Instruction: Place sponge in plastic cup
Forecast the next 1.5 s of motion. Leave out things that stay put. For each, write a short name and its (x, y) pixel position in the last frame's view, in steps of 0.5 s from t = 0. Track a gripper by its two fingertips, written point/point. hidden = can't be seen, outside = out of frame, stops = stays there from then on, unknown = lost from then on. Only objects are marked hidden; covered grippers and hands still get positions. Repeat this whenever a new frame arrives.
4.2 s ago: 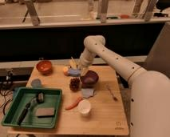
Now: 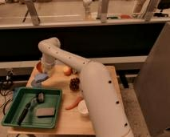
blue sponge: (41, 78) (37, 78) (33, 79) (32, 80)
robot's right gripper: (47, 76)/(45, 75) (42, 75)/(41, 74) (39, 76)/(37, 75) (41, 80)/(32, 74)

